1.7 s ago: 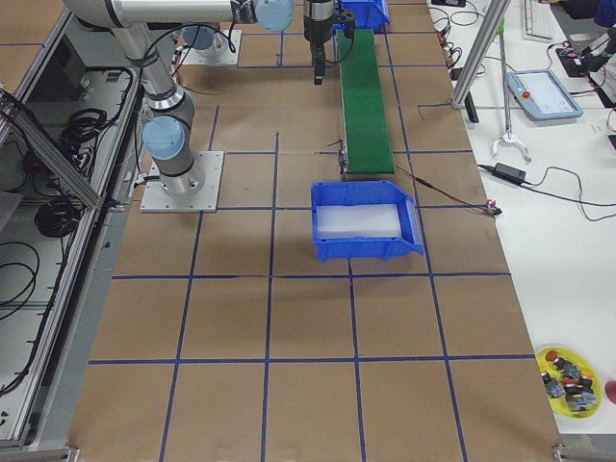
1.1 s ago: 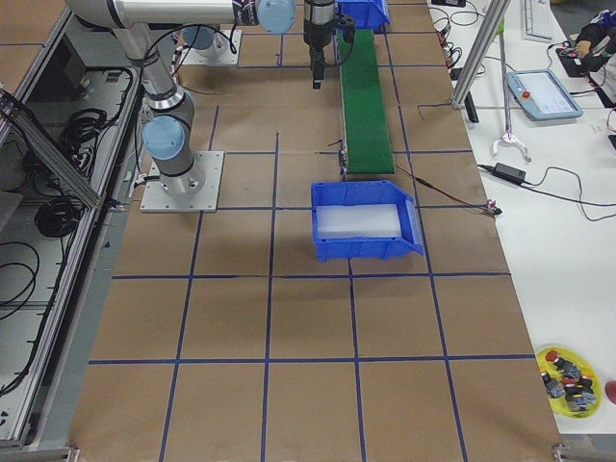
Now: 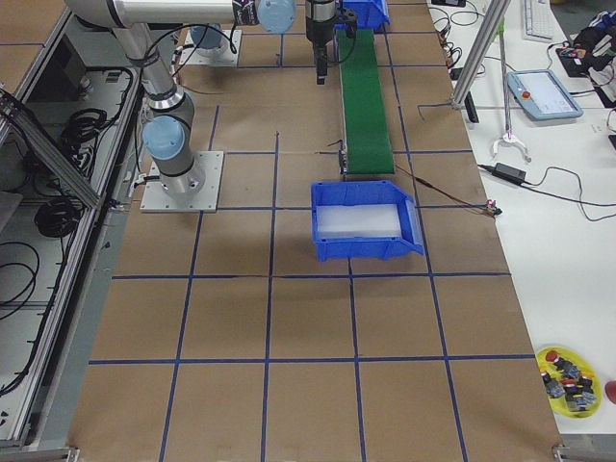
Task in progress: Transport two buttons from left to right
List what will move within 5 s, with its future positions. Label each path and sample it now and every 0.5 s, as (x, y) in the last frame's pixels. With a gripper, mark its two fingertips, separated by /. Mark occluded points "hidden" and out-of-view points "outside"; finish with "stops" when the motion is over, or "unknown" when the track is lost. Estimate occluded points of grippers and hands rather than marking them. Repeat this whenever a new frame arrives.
robot's left gripper: outside outside outside outside outside/(339, 5) (337, 5)/(337, 15) (337, 9)/(336, 17) (337, 9)/(337, 13) outside outside outside

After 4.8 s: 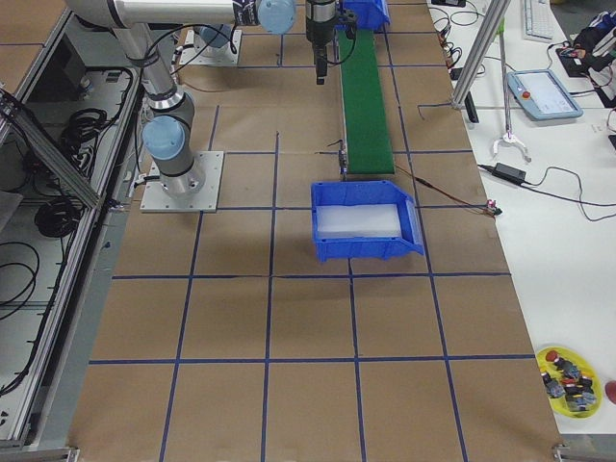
yellow-capped push button: hidden hidden hidden (358, 44) (358, 47) (358, 50) (359, 53) (359, 56) (359, 60) (360, 63) (360, 67)
robot's left gripper: outside (354, 6)/(356, 10) (359, 37)/(361, 42) (360, 40)/(362, 46) (362, 19)/(366, 31) outside/(366, 2) outside outside outside outside (349, 2)/(350, 11)

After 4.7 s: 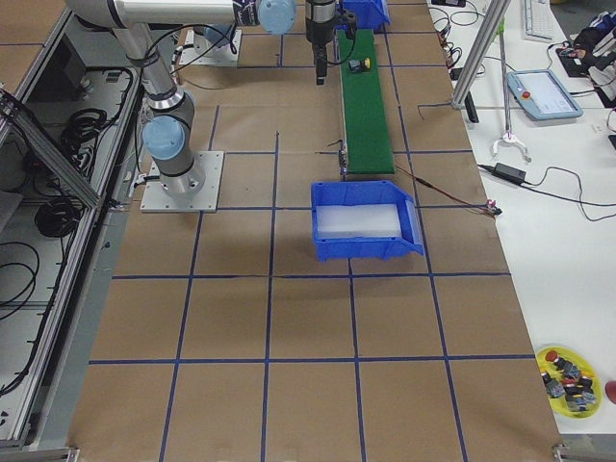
yellow-capped push button: (360, 64) (360, 68) (361, 71) (361, 75) (362, 78) (362, 81) (362, 85) (363, 88) (363, 92) (364, 95) (364, 99)
red-capped push button: hidden hidden hidden hidden hidden hidden hidden hidden (359, 18) (358, 31) (358, 38)
robot's left gripper: outside/(354, 4) (349, 5)/(349, 14) (350, 9)/(351, 18) (351, 12)/(351, 17) outside/(355, 3) outside outside (356, 4)/(357, 9) (355, 24)/(356, 29) (358, 37)/(359, 42) (355, 39)/(357, 44)

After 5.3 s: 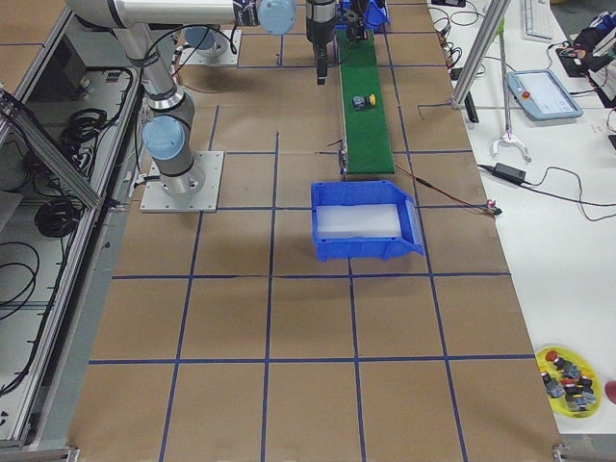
yellow-capped push button: (364, 101) (364, 105) (365, 110) (365, 114) (366, 118) (366, 122) (367, 126) (369, 129) (374, 126) (379, 123) (379, 146)
robot's left gripper: (355, 38)/(357, 44) (355, 25)/(360, 36) (349, 0)/(354, 11) outside outside stops
robot's right gripper: (319, 67)/(321, 85) (319, 66)/(321, 85) (321, 69)/(323, 87) (341, 79)/(344, 98) (368, 98)/(372, 115) (374, 107)/(376, 125) (372, 116)/(373, 134) (368, 123)/(369, 141) (369, 127)/(370, 135) (377, 120)/(378, 129) (377, 156)/(381, 166)

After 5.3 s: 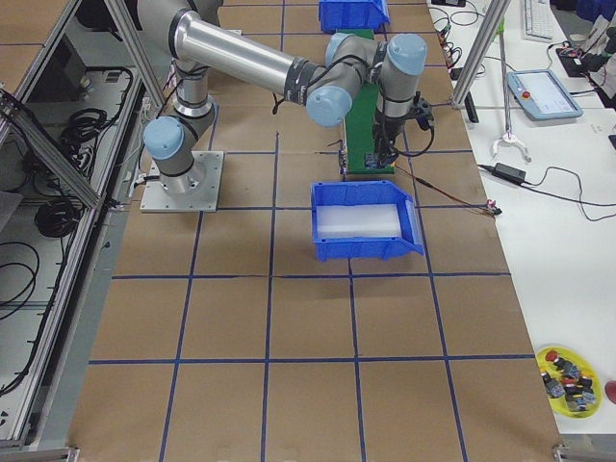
yellow-capped push button: (379, 161) (364, 187) (348, 214) (342, 222) stops
red-capped push button: hidden hidden (364, 85) (364, 87) (365, 90) hidden hidden hidden (367, 110) (367, 114) (368, 118)
robot's right gripper: (369, 176)/(372, 187) (351, 206)/(354, 217) (342, 218)/(345, 228) (339, 220)/(341, 231) (340, 212)/(346, 236) (357, 202)/(364, 226) (377, 155)/(380, 178) (383, 95)/(382, 115) (378, 78)/(376, 96) (370, 92)/(369, 110) (365, 109)/(364, 126)

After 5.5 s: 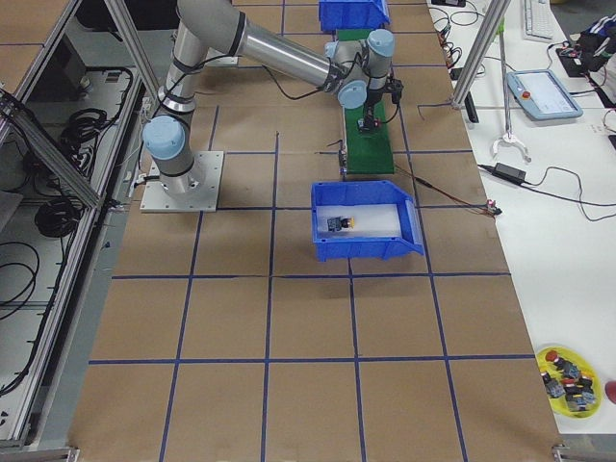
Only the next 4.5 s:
red-capped push button: (369, 123) (369, 127) (375, 126) (379, 147) (382, 178) (385, 208) (381, 218) (378, 221) stops
robot's right gripper: (366, 115)/(365, 133) (365, 123)/(365, 136) (368, 127)/(368, 135) (374, 141)/(375, 151) (375, 181)/(377, 192) (377, 207)/(380, 218) (373, 217)/(376, 228) (370, 219)/(373, 230) (375, 210)/(381, 234) (389, 191)/(396, 215)

